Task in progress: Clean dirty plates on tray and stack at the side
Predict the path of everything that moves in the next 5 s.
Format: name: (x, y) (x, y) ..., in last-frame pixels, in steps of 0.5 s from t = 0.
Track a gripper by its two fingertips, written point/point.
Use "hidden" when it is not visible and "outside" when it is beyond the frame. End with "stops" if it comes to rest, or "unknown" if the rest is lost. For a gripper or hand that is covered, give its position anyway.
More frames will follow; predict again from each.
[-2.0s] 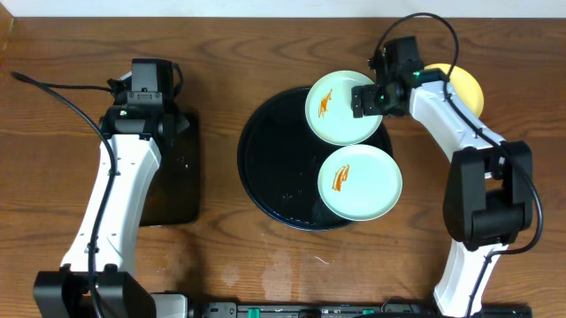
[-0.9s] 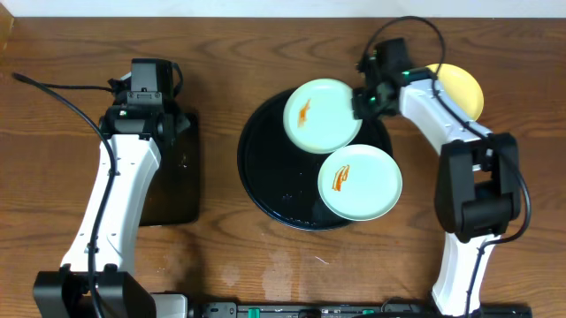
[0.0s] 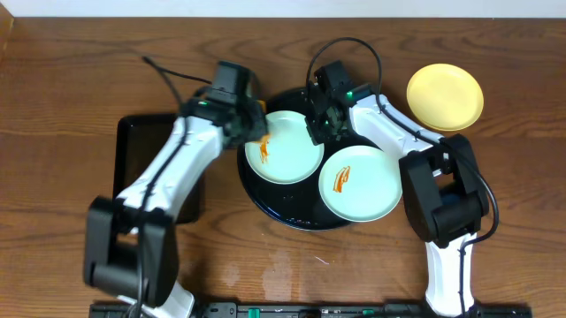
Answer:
pale green plate: (285, 148) (285, 148) (285, 148) (285, 148) (285, 148) (285, 148) (282, 148) (280, 148) (280, 148) (280, 148) (291, 131)
pale green plate: (361, 184) (361, 184) (361, 184) (361, 184) (361, 184) (361, 184) (357, 185) (356, 185) (356, 185) (356, 185) (351, 191)
orange and green sponge: (260, 120) (279, 126) hidden hidden hidden (282, 159) hidden (281, 133) (271, 139) (256, 146) hidden
robot's left gripper: (256, 128)/(258, 127) (276, 132)/(278, 132) (281, 141)/(283, 140) (255, 142)/(257, 141) (278, 140)/(280, 139) (277, 165)/(278, 165) (245, 153)/(247, 153) (271, 129)/(273, 129) (278, 149)/(279, 149) (242, 142)/(244, 142) (175, 101)/(177, 100)
robot's right gripper: (316, 133)/(316, 133) (316, 133)/(316, 133) (316, 133)/(316, 133) (316, 133)/(316, 133) (316, 133)/(316, 133) (316, 133)/(316, 133) (314, 135)/(314, 135) (314, 135)/(314, 135) (314, 135)/(314, 135) (314, 135)/(314, 135) (325, 124)/(325, 124)

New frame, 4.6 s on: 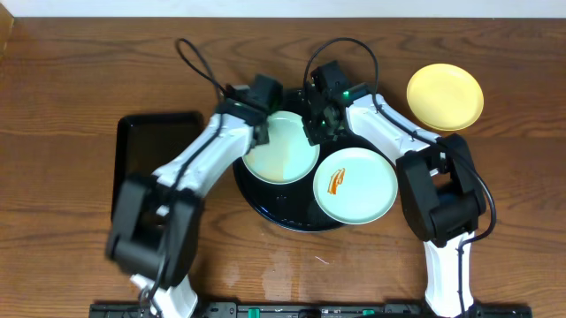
pale green plate: (280, 148) (293, 127) (308, 103) (325, 73) (339, 73) (402, 73) (451, 76) (444, 94) stops
pale green plate: (356, 185) (350, 192) (346, 197) stops
robot's left gripper: (236, 133)/(238, 133) (160, 104)/(162, 102) (145, 110)/(147, 109) (145, 110)/(147, 109) (145, 109)/(147, 108) (148, 111)/(150, 109) (153, 110)/(155, 108) stops
robot's right gripper: (314, 135)/(314, 135) (331, 112)/(331, 112) (328, 73)/(328, 73) (340, 49)/(340, 49) (338, 57)/(338, 57) (430, 69)/(430, 69) (504, 83)/(504, 83) (465, 99)/(494, 113) (386, 114)/(417, 124) (364, 163)/(404, 178) (361, 208)/(393, 223)

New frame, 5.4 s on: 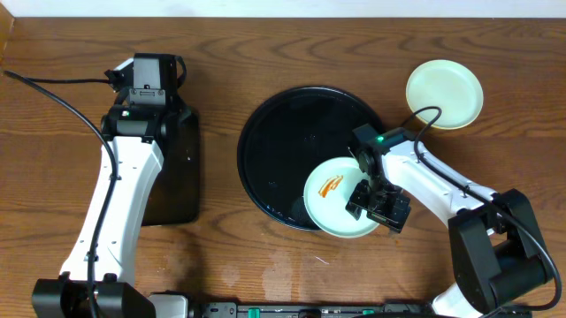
pale green plate: (346, 197) (340, 196) (331, 191) (323, 187) (319, 184) (317, 184) (315, 171) (321, 131) (310, 147) stops
orange and green sponge: hidden hidden hidden hidden hidden hidden hidden (221, 79) (276, 94) (310, 115) (303, 139)
robot's left gripper: (154, 112)/(156, 110) (154, 112)/(156, 111) (154, 112)/(156, 111) (154, 112)/(156, 111) (154, 112)/(156, 111) (154, 112)/(156, 111) (165, 109)/(167, 108) (218, 90)/(220, 89) (272, 102)/(274, 102) (307, 121)/(309, 121) (304, 142)/(306, 141)
robot's right gripper: (360, 218)/(389, 232) (360, 214)/(375, 220) (357, 186)/(363, 188) (349, 181)/(363, 184) (354, 188)/(358, 189) (352, 185)/(356, 186) (352, 165)/(352, 165) (356, 122)/(356, 122) (344, 137)/(344, 137) stops

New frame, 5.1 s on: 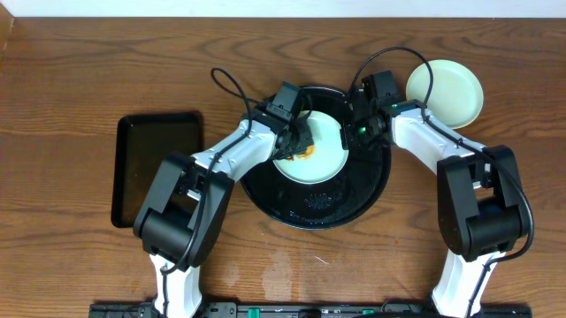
orange and green sponge: (302, 142) (290, 131) (299, 117) (314, 137) (301, 147) (290, 152) (294, 135) (296, 123) hidden hidden hidden
robot's left gripper: (299, 144)/(301, 143) (279, 139)/(281, 138) (301, 127)/(304, 125) (313, 142)/(316, 141) (307, 163)/(310, 162) (278, 156)/(279, 156) (268, 120)/(270, 119) (306, 143)/(308, 143) (273, 144)/(275, 144) (238, 101)/(240, 101) (167, 114)/(169, 113)
robot's right gripper: (344, 138)/(344, 138) (344, 140)/(344, 140) (344, 140)/(344, 140) (344, 140)/(344, 140) (344, 140)/(344, 140) (344, 140)/(344, 140) (344, 140)/(344, 140) (344, 140)/(344, 140) (344, 140)/(344, 140) (346, 140)/(346, 140) (345, 97)/(345, 97)

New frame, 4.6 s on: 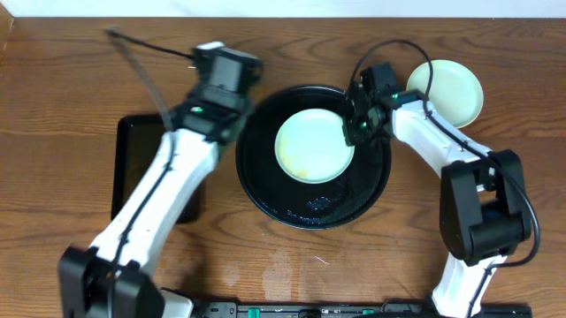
pale green plate: (315, 146) hidden hidden (317, 99) (339, 96) (421, 76) (462, 79) (455, 87) (443, 93) stops
robot's left gripper: (213, 91)/(215, 90) (159, 119)/(161, 118) (152, 121)/(153, 119) (152, 121)/(154, 120) (152, 121)/(154, 120) (152, 121)/(154, 120) (152, 121)/(154, 120) (152, 121)/(154, 120) (155, 122)/(157, 121) (154, 161)/(169, 148) (155, 161)/(174, 143)
robot's right gripper: (350, 134)/(350, 134) (339, 87)/(339, 87) (316, 69)/(316, 69) (311, 76)/(311, 76) (365, 74)/(365, 74) (469, 71)/(469, 71) (516, 82)/(516, 82) (476, 100)/(483, 104) (465, 91)/(477, 98) (421, 79)/(447, 87) (417, 75)/(447, 82)

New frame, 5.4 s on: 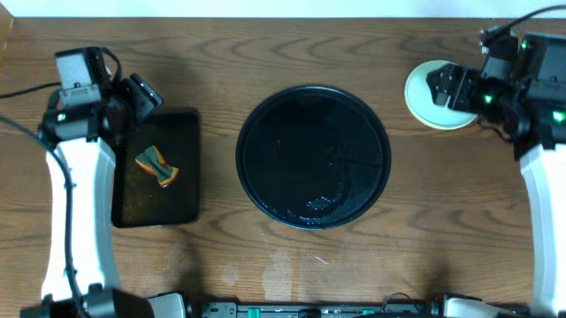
robot's left gripper: (125, 118)/(151, 92) (124, 118)/(151, 92) (124, 118)/(151, 92) (124, 118)/(151, 92) (124, 118)/(151, 92) (124, 118)/(151, 92) (124, 118)/(151, 92) (124, 119)/(151, 92) (124, 119)/(151, 92) (124, 119)/(151, 92) (129, 159)/(161, 136)
robot's right gripper: (427, 79)/(462, 85) (413, 116)/(461, 123) (412, 119)/(459, 129) (409, 122)/(456, 127) (406, 165)/(451, 161) (406, 180)/(451, 175) (409, 180)/(458, 173) (403, 185)/(453, 176) stops

